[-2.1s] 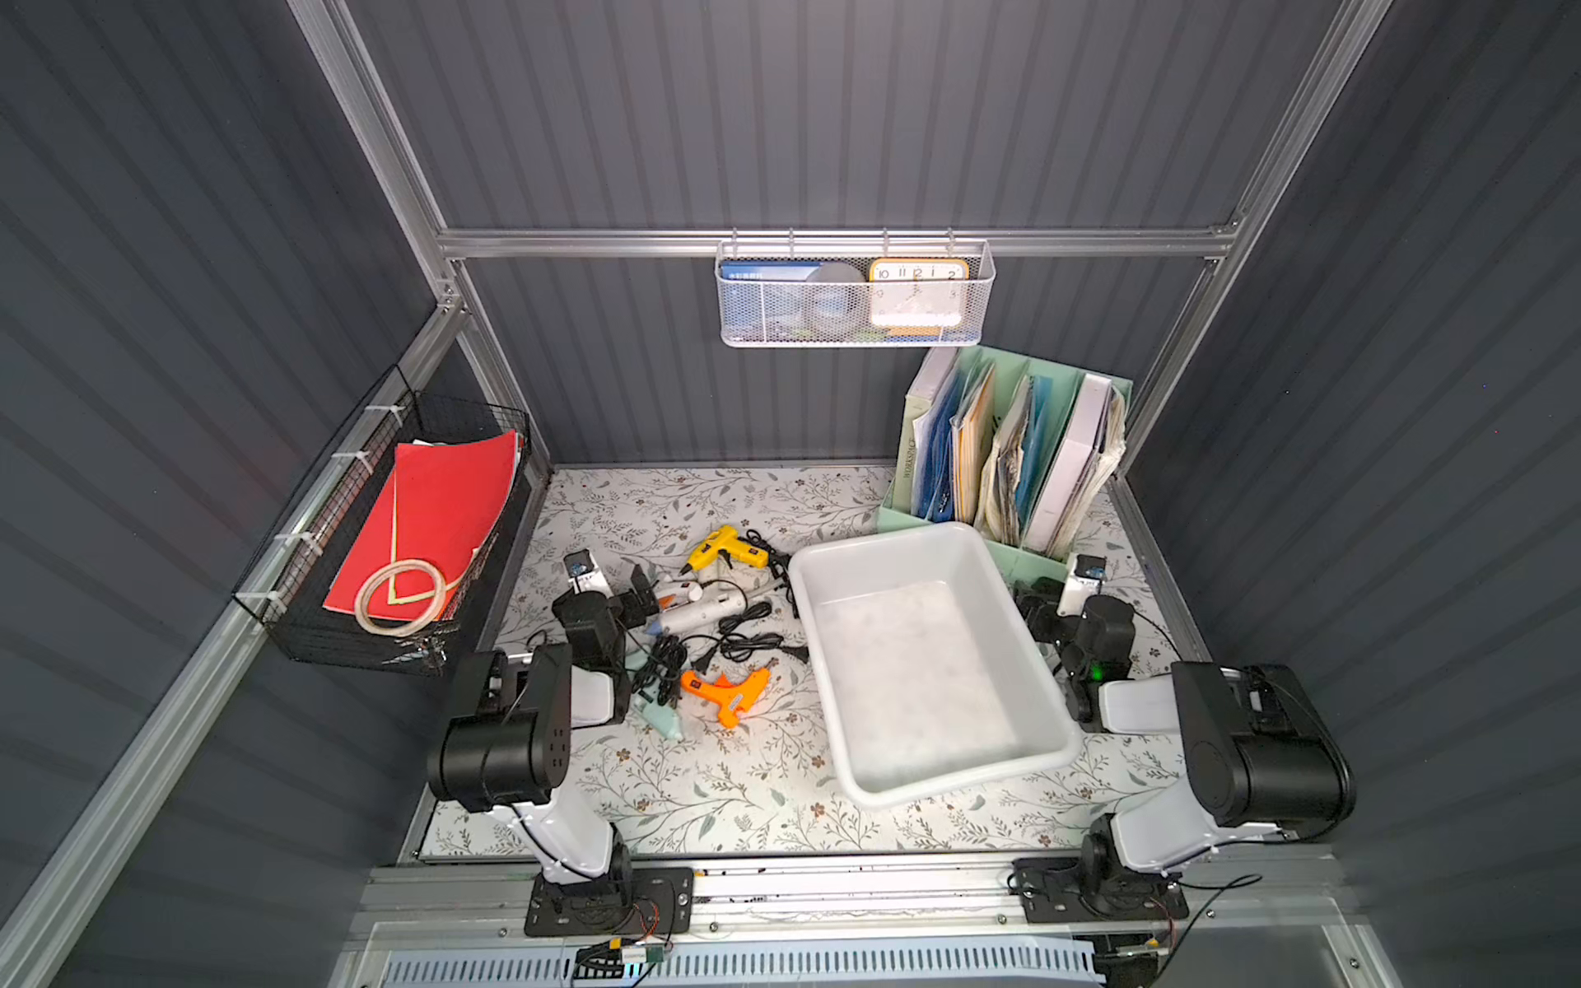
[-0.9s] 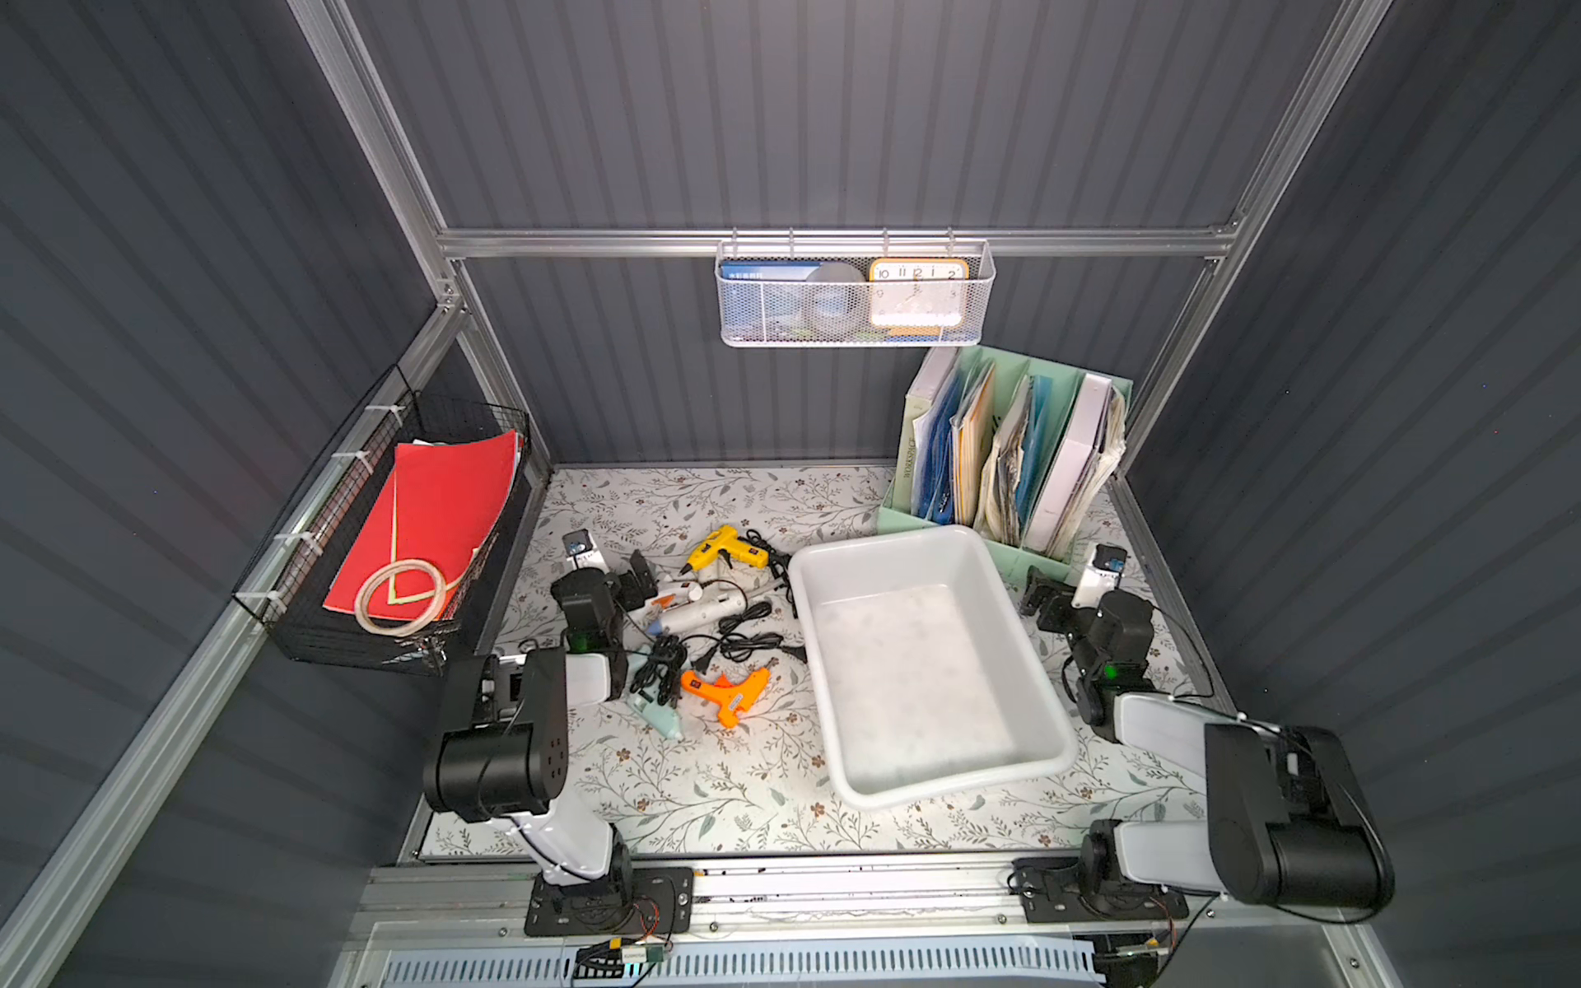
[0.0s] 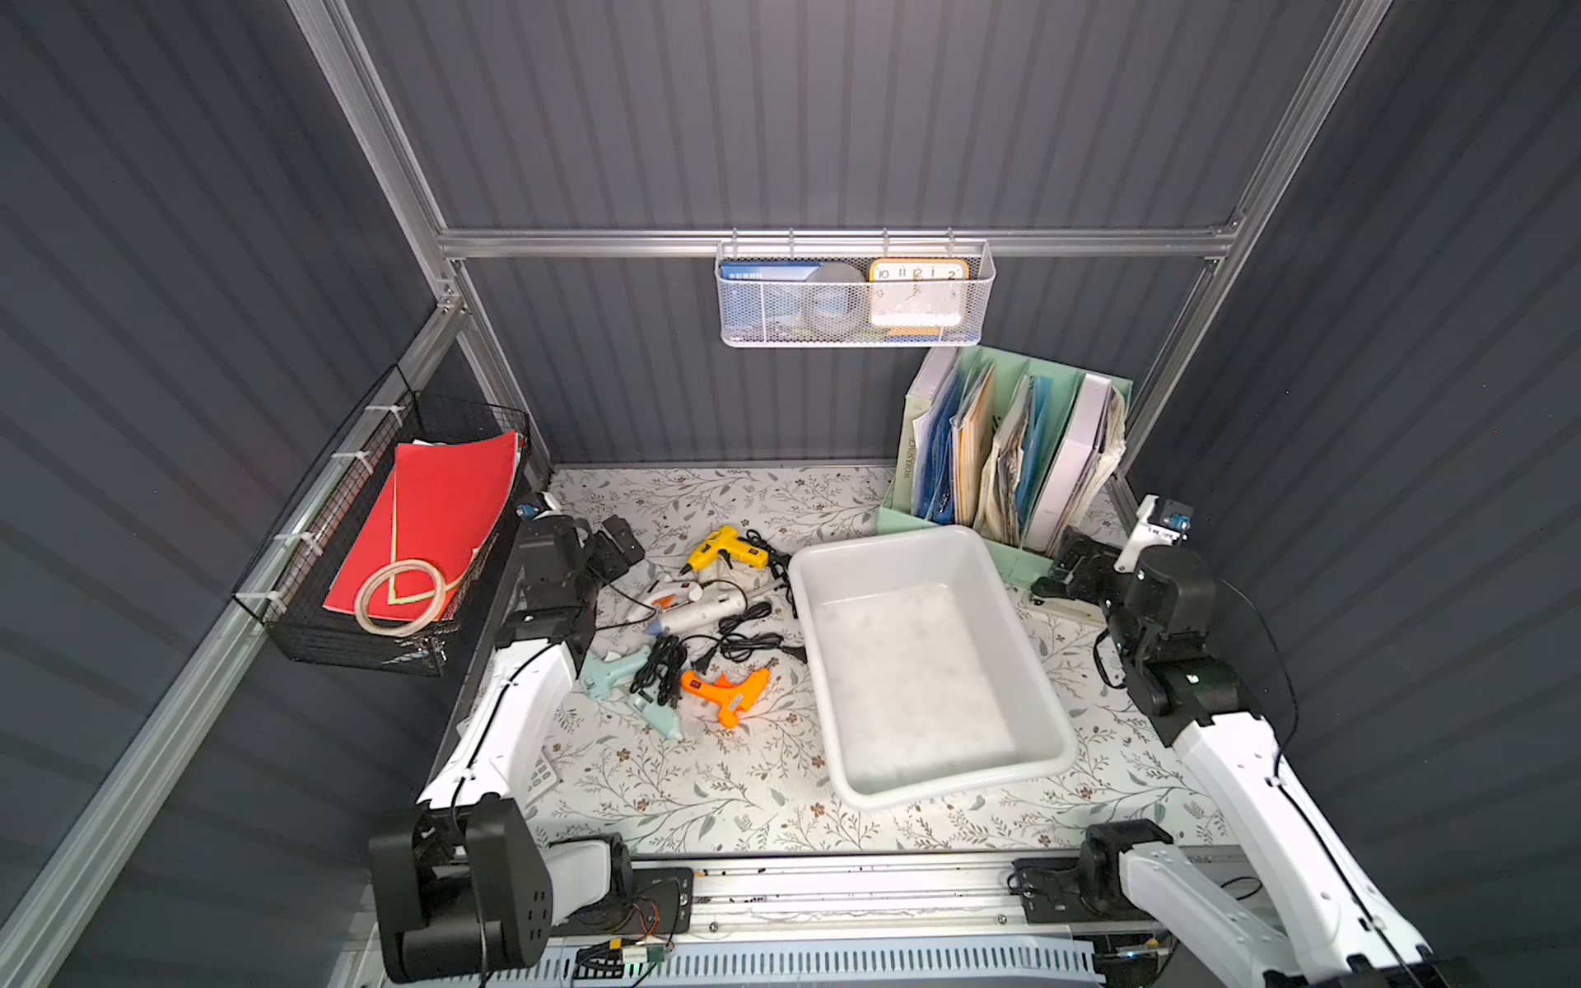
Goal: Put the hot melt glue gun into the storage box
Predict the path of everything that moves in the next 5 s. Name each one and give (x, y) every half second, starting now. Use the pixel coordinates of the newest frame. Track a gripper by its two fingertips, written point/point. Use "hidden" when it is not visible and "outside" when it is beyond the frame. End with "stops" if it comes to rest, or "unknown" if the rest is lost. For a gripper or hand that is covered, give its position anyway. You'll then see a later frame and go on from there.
robot's left gripper: (573, 557)/(625, 525) (629, 523)/(676, 501) (678, 552)/(718, 546) (686, 560)/(721, 557) (690, 565)/(715, 563) (693, 549)/(704, 549) (672, 505)/(672, 505) (666, 520)/(691, 516) (667, 535)/(695, 531) (675, 547)/(699, 544) (685, 544)/(699, 542)
robot's right gripper: (1071, 527)/(1142, 546) (1048, 517)/(1119, 533) (1049, 517)/(1118, 535) (1049, 516)/(1118, 535) (1048, 516)/(1117, 535) (1021, 517)/(1087, 530) (918, 505)/(973, 504) (880, 510)/(934, 505) stops

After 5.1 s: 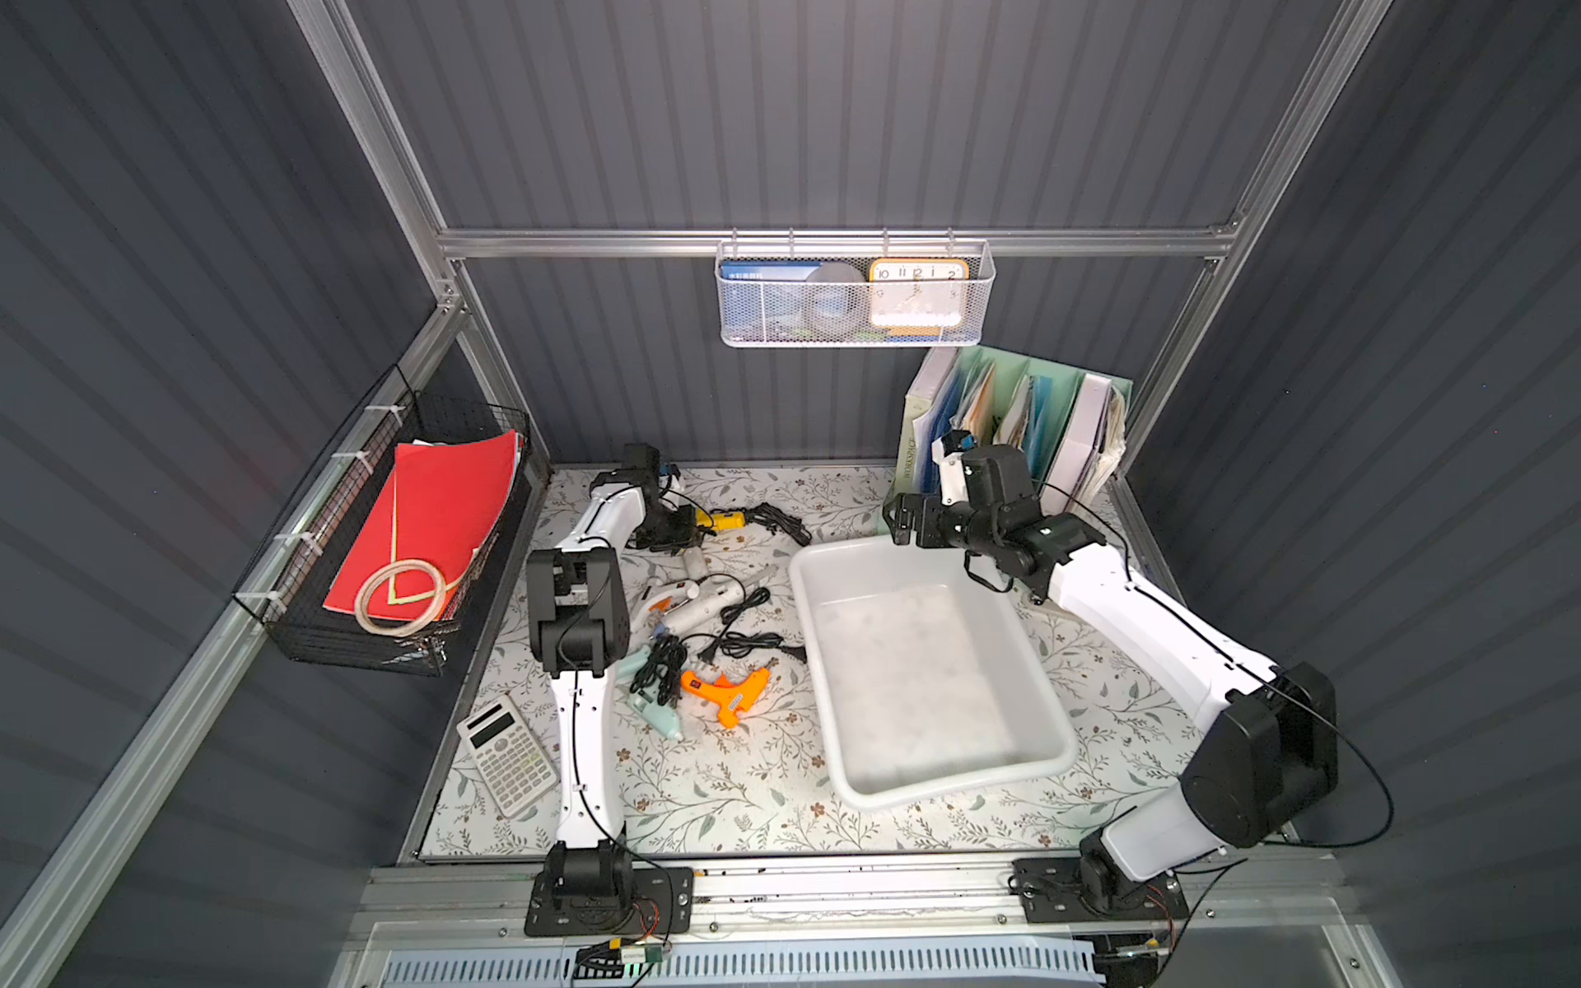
yellow glue gun: (707, 524) (685, 490) (677, 422) (749, 428) (843, 466) (880, 488) (881, 493) (877, 503) (877, 547) (877, 591) (866, 601)
robot's left gripper: (684, 544)/(699, 542) (660, 525)/(677, 523) (642, 449)/(661, 446) (721, 437)/(740, 440) (823, 473)/(837, 487) (855, 489)/(865, 505) (856, 496)/(866, 513) (840, 479)/(872, 528) (741, 472)/(803, 491) (643, 552)/(696, 517) (597, 628)/(639, 578)
robot's right gripper: (885, 508)/(940, 503) (881, 510)/(935, 504) (890, 498)/(946, 493) (901, 478)/(951, 465) (917, 473)/(933, 471) (899, 489)/(907, 493) (883, 498)/(886, 502) (888, 496)/(891, 500) (924, 540)/(933, 544) (888, 590)/(899, 594) (860, 583)/(870, 587)

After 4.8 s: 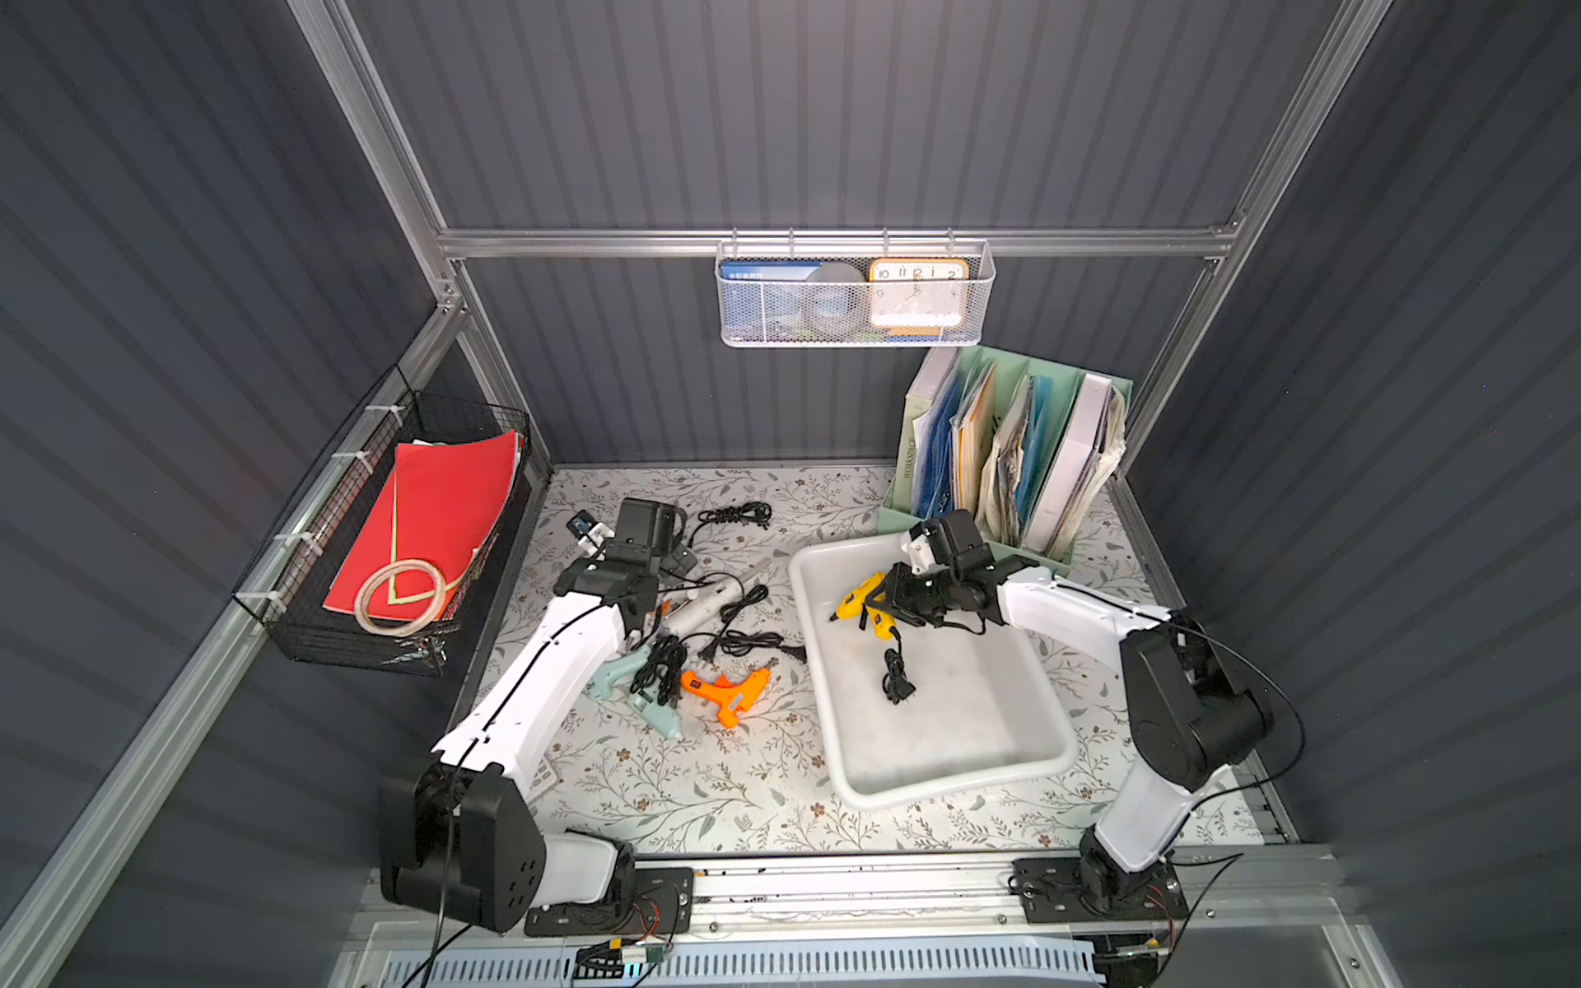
orange glue gun: (729, 694) (729, 694) (729, 694) (729, 694) (729, 694) (731, 694) (733, 688) (736, 655) (738, 616) (735, 583) (737, 575)
mint green glue gun: (605, 669) (605, 669) hidden (605, 669) (605, 669) (605, 669) (605, 669) hidden (657, 657) (666, 652) (669, 650)
robot's left gripper: (618, 600)/(664, 555) (600, 659)/(637, 610) (648, 658)/(681, 618) (693, 680)/(711, 649) (697, 693)/(707, 666) (693, 699)/(702, 676) (701, 689)/(705, 679) (703, 661)/(707, 650) (706, 607)/(711, 596) (695, 582)/(698, 571) (702, 575)/(705, 564)
robot's right gripper: (868, 593)/(878, 597) (862, 580)/(880, 586) (882, 588)/(932, 599) (911, 544)/(967, 552) (910, 548)/(966, 554) (910, 549)/(967, 556) (913, 552)/(970, 560) (908, 557)/(963, 562) (857, 553)/(896, 548) (795, 568)/(820, 558) (755, 548)/(772, 542)

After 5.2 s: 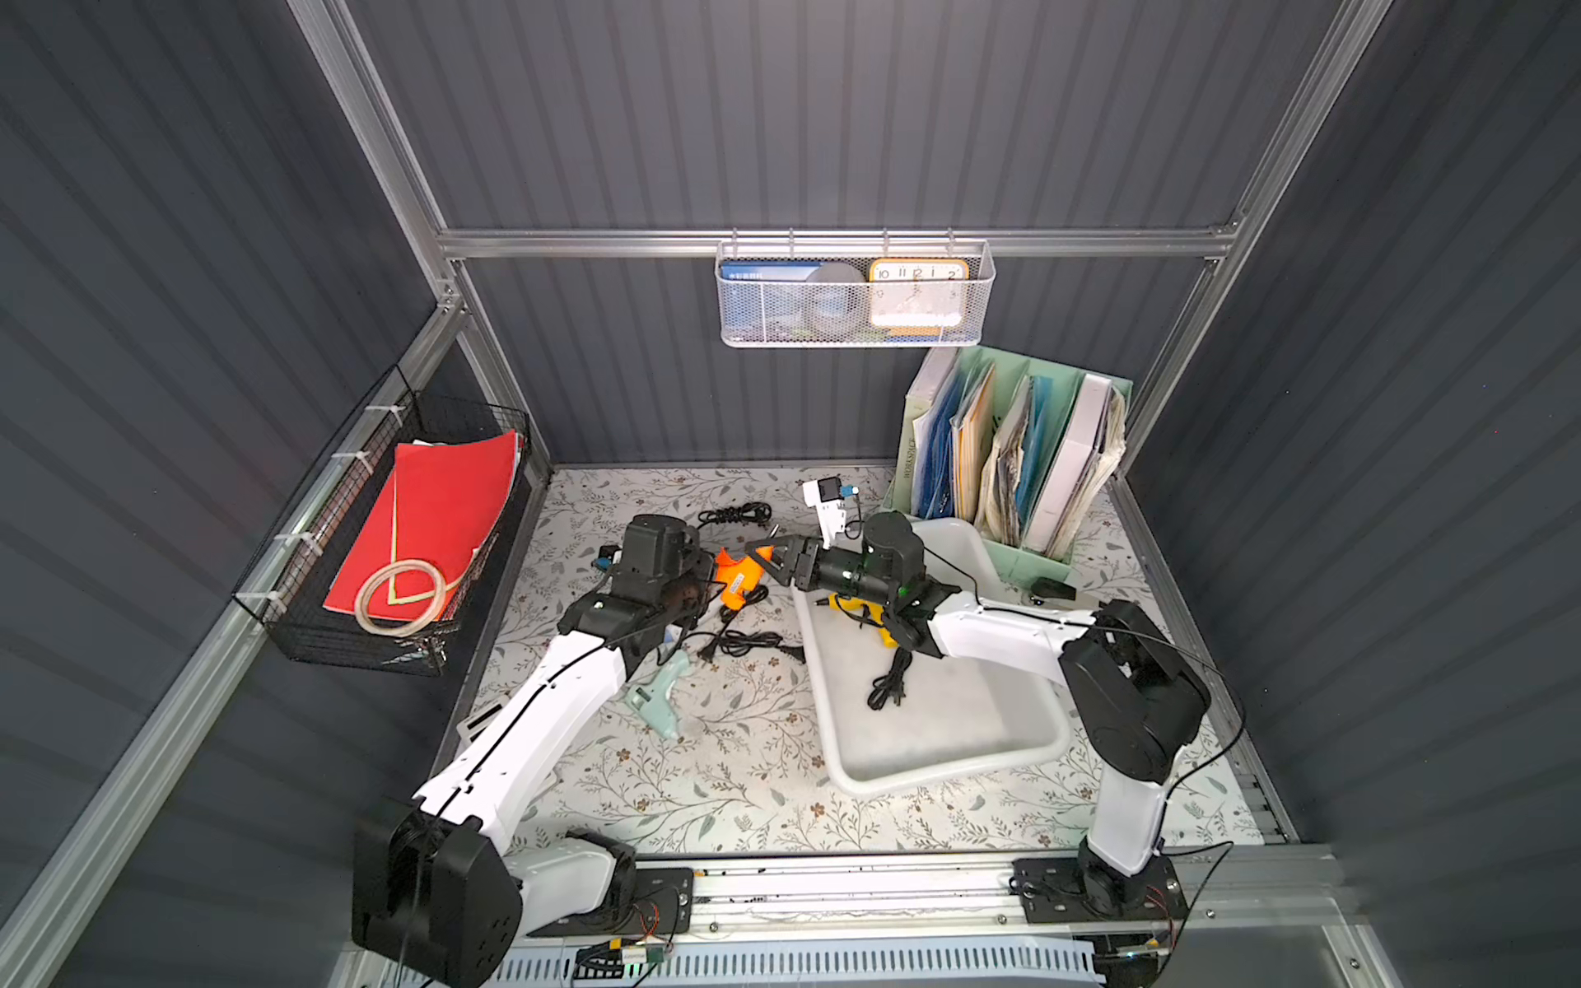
orange glue gun: (739, 573) (740, 570) (748, 578) (791, 565) (863, 556) (940, 561) (950, 587) (954, 621) (952, 658) stops
robot's left gripper: (706, 572)/(708, 561) (707, 567)/(709, 555) (662, 589)/(673, 529) (628, 597)/(650, 539) (596, 583)/(624, 526) (608, 583)/(640, 530) (608, 570)/(641, 518) (603, 558)/(637, 506) (600, 562)/(636, 510) (603, 579)/(640, 528) (631, 662)/(658, 616)
robot's right gripper: (746, 546)/(760, 541) (735, 553)/(741, 550) (754, 560)/(763, 558) (782, 563)/(793, 559) (891, 504)/(902, 503) (950, 547)/(963, 549) (950, 563)/(963, 566) (960, 604)/(973, 610) (955, 610)/(991, 626) (953, 575)/(1014, 594) (946, 551)/(1008, 562)

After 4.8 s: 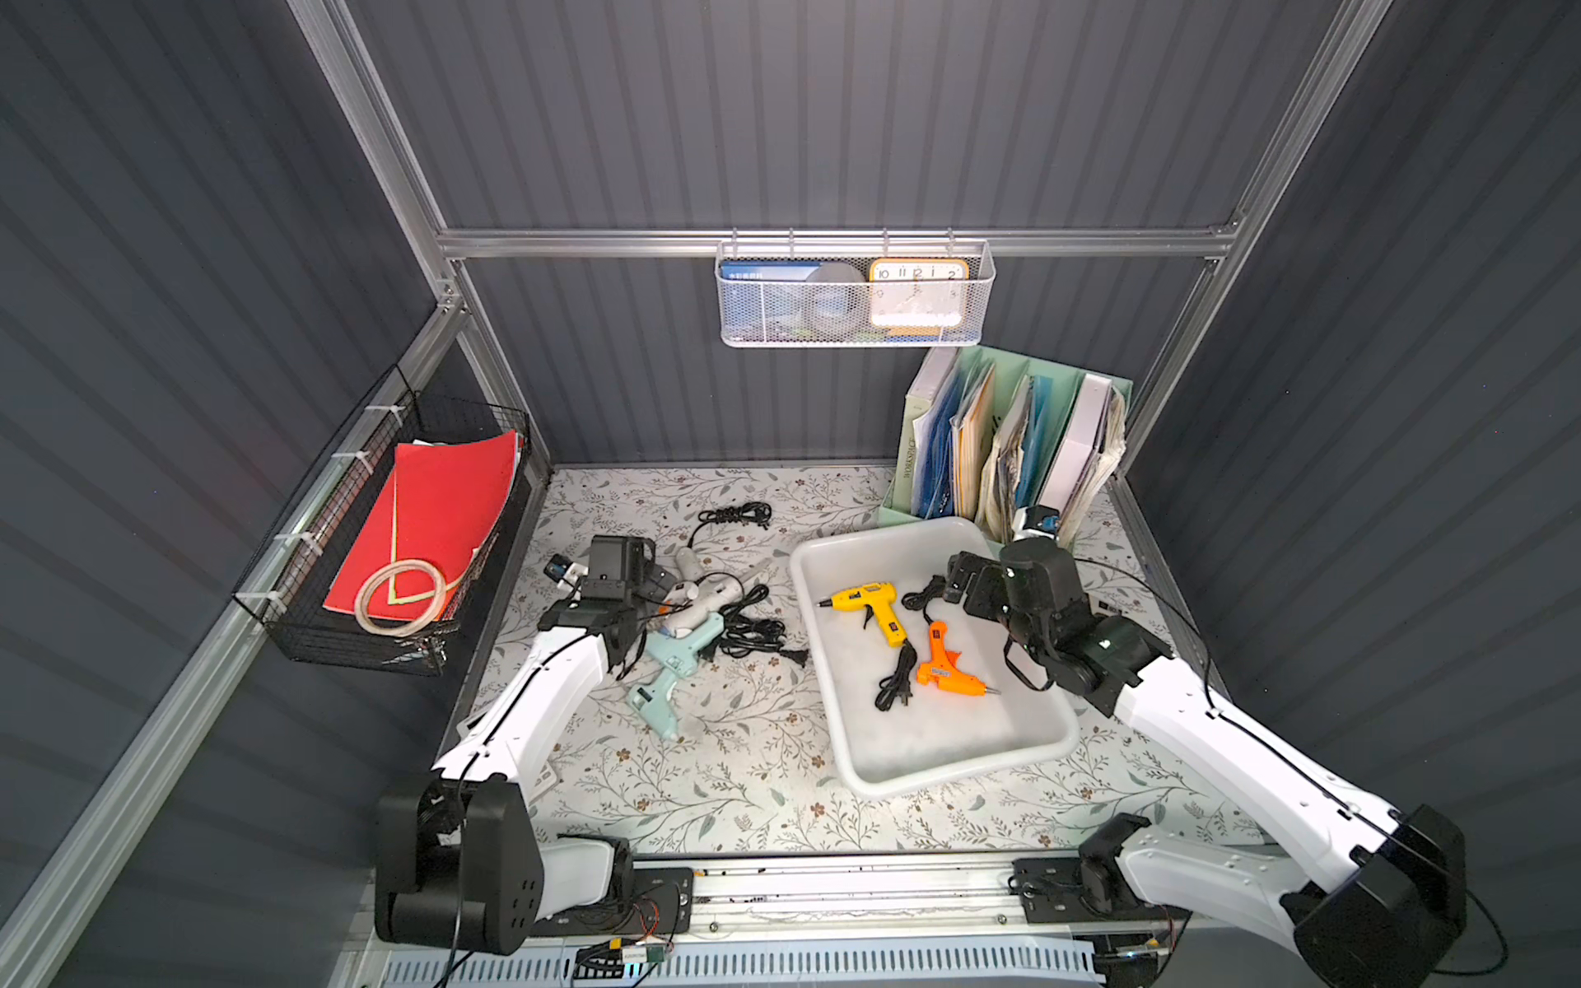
mint green glue gun: (677, 647) (677, 647) (677, 647) (679, 646) (681, 641) (682, 614) (690, 562) (730, 501) (761, 485) (791, 491) (814, 500)
robot's left gripper: (616, 630)/(651, 579) (641, 665)/(662, 624) (647, 657)/(664, 625) (650, 659)/(666, 629) (653, 650)/(662, 632) (625, 612)/(637, 595) (629, 548)/(648, 538) (701, 468)/(718, 469) (740, 450)/(753, 453) (778, 458)/(791, 461) (801, 463)/(812, 466)
robot's right gripper: (951, 556)/(1014, 569) (941, 552)/(1003, 563) (936, 552)/(996, 562) (932, 553)/(991, 564) (930, 553)/(989, 564) (919, 556)/(977, 564) (853, 545)/(900, 537) (806, 543)/(826, 531) (814, 531)/(830, 512) (830, 530)/(851, 511) (870, 507)/(894, 489)

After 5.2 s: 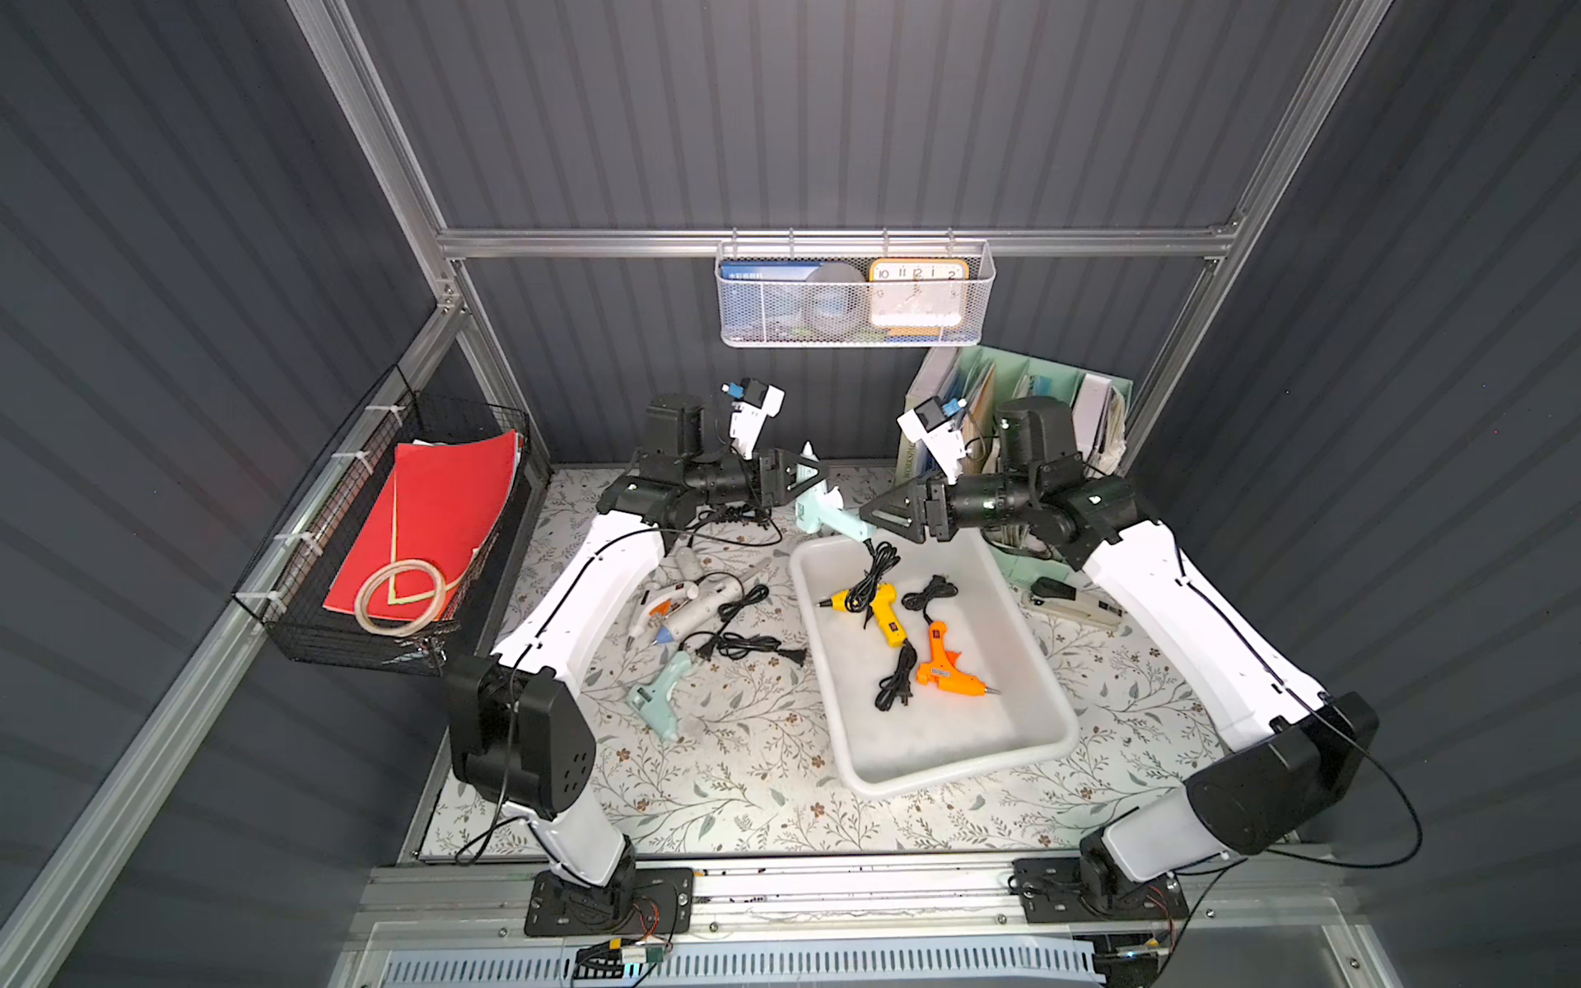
mint green glue gun: (825, 504) (833, 509) (835, 509) (854, 532) (880, 579) (871, 630) (861, 671) (863, 683) stops
robot's left gripper: (815, 471)/(826, 474) (829, 477)/(840, 479) (829, 473)/(840, 475) (818, 470)/(850, 474) (735, 471)/(786, 457) (695, 498)/(745, 470) (649, 508)/(696, 470) (641, 516)/(688, 477) (627, 550)/(675, 509) (643, 612)/(688, 580) (663, 672)/(699, 655)
robot's right gripper: (858, 515)/(872, 501) (850, 523)/(864, 512) (843, 533)/(851, 528) (857, 554)/(867, 552) (882, 603)/(892, 606) (868, 651)/(879, 654) (863, 682)/(874, 684) (872, 686)/(897, 688) (881, 656)/(924, 653) (920, 587)/(979, 579) (976, 549)/(1044, 548)

